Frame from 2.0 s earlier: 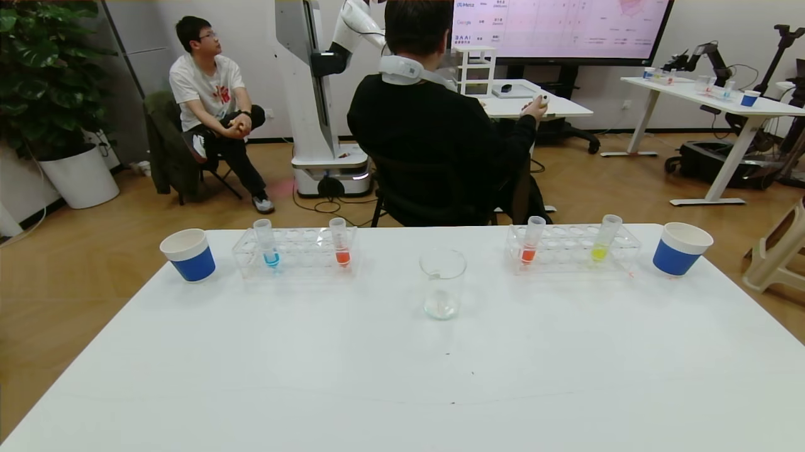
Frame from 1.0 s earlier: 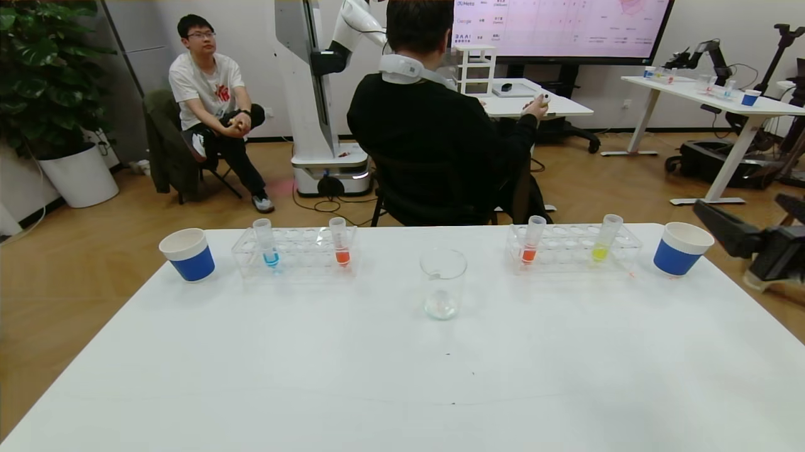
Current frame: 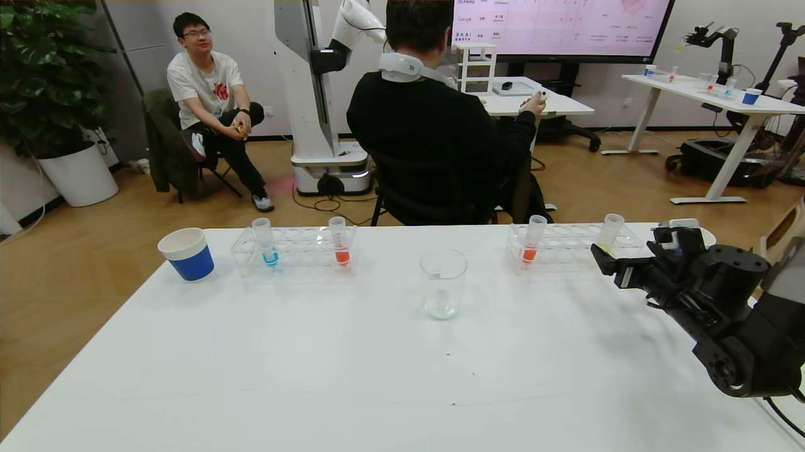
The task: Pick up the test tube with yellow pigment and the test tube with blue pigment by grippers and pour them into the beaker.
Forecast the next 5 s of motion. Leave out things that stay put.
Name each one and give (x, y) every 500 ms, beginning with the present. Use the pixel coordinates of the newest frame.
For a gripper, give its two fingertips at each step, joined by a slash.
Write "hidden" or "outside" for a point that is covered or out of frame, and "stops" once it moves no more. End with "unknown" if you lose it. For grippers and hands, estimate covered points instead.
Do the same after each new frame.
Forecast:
test tube with yellow pigment: (605, 240) (605, 240) (605, 240) (606, 239) (609, 234) (619, 206) (598, 191) (530, 181) (481, 191) (470, 202) (462, 211)
right gripper: (591, 246)/(649, 242) (582, 228)/(637, 225) (577, 221)/(631, 217) (594, 216)/(618, 218) (597, 211)/(620, 212) (608, 183)/(632, 184) (583, 168)/(608, 167) (509, 162)/(531, 150) (456, 185)/(471, 163) (444, 204)/(454, 181) (436, 220)/(441, 196)

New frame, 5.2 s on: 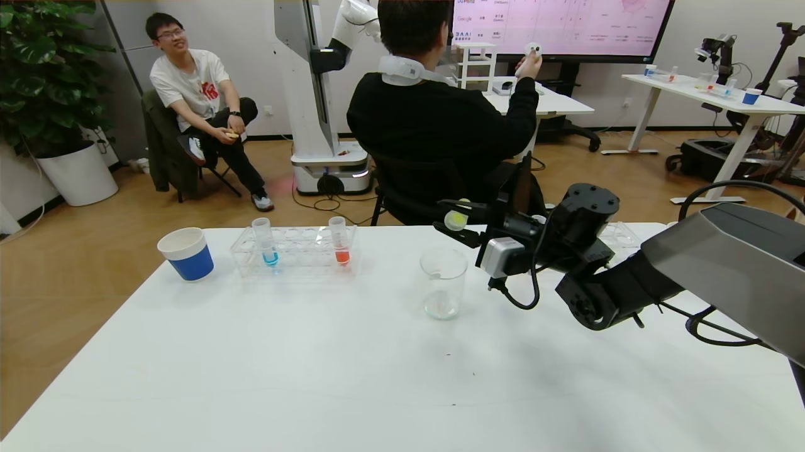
test tube with yellow pigment: (459, 215) (451, 206) (450, 209) (449, 213) (453, 206) (460, 191) (467, 175) (511, 171) (566, 183) (621, 202) (704, 196)
right gripper: (434, 225)/(438, 202) (426, 219)/(431, 199) (425, 223)/(429, 205) (425, 229)/(428, 212) (428, 221)/(432, 203) (433, 202)/(440, 182) (438, 183)/(448, 161) (490, 155)/(510, 141) (547, 157)/(572, 148) (604, 174)/(630, 169) (688, 167)/(714, 165)

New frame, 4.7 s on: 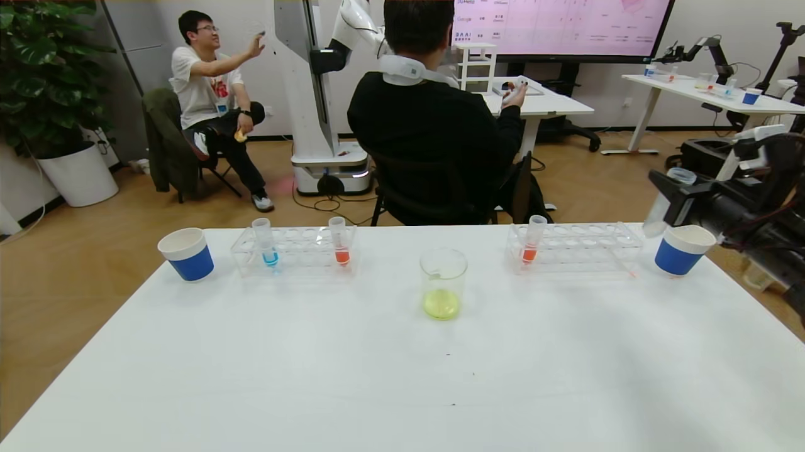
test tube with yellow pigment: (667, 203) (721, 195) (712, 207) (700, 214) (685, 241) (682, 247) stops
right gripper: (649, 173)/(675, 172) (706, 167)/(732, 165) (701, 178)/(727, 179) (690, 187)/(715, 188) (673, 195)/(713, 192) (649, 183)/(704, 177) (608, 160)/(669, 152) (682, 96)/(746, 92) outside outside outside

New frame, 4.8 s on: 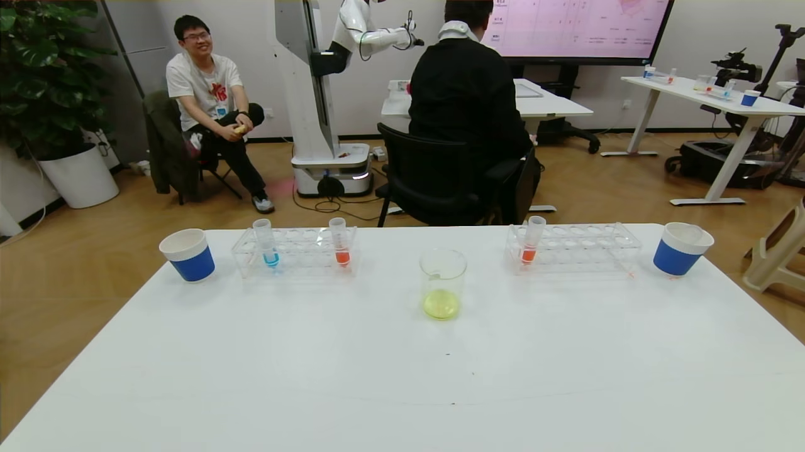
left gripper: outside outside outside outside outside outside outside outside (220, 243)/(278, 244) (229, 235)/(285, 235) (238, 228)/(292, 227)

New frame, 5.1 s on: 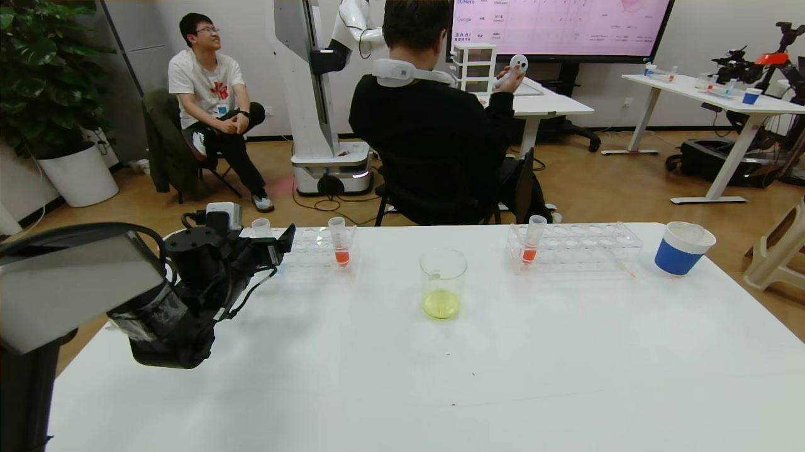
test tube with blue pigment: (267, 245) (266, 235) (265, 224) (268, 214) (320, 203) (373, 192) (413, 205) (435, 212) stops
left gripper: (240, 226)/(294, 225) (243, 215)/(286, 214) (246, 205)/(278, 204) (253, 194)/(274, 194) (307, 181)/(329, 186) (361, 169)/(384, 179) (410, 187)/(426, 207) (441, 196)/(448, 221) (444, 208)/(449, 233) stops

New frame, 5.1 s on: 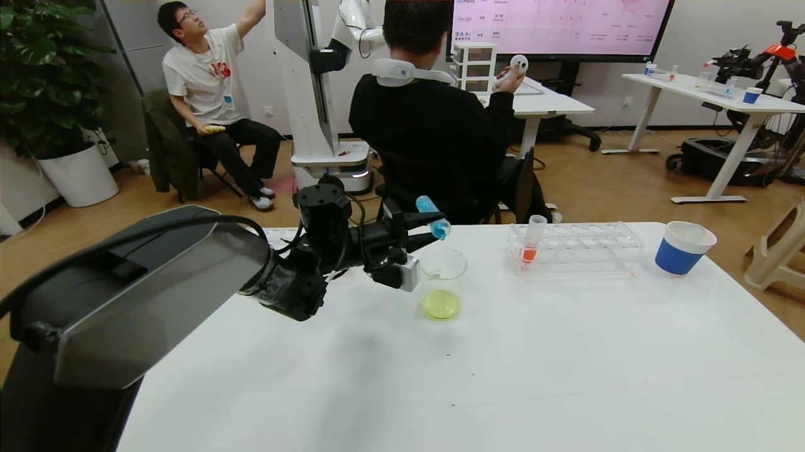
test tube with blue pigment: (433, 217) (429, 216) (429, 213) (422, 207) (434, 211) (402, 181) (366, 185) (366, 192) (321, 173) (248, 173) (199, 180)
left gripper: (444, 215)/(443, 236) (442, 215)/(439, 236) (443, 216)/(438, 236) (436, 214)/(431, 232) (448, 211)/(444, 232) (396, 167)/(415, 180) (355, 171)/(379, 172) (354, 178)/(377, 179) (308, 156)/(332, 158) (233, 151)/(258, 150) (184, 156)/(206, 156)

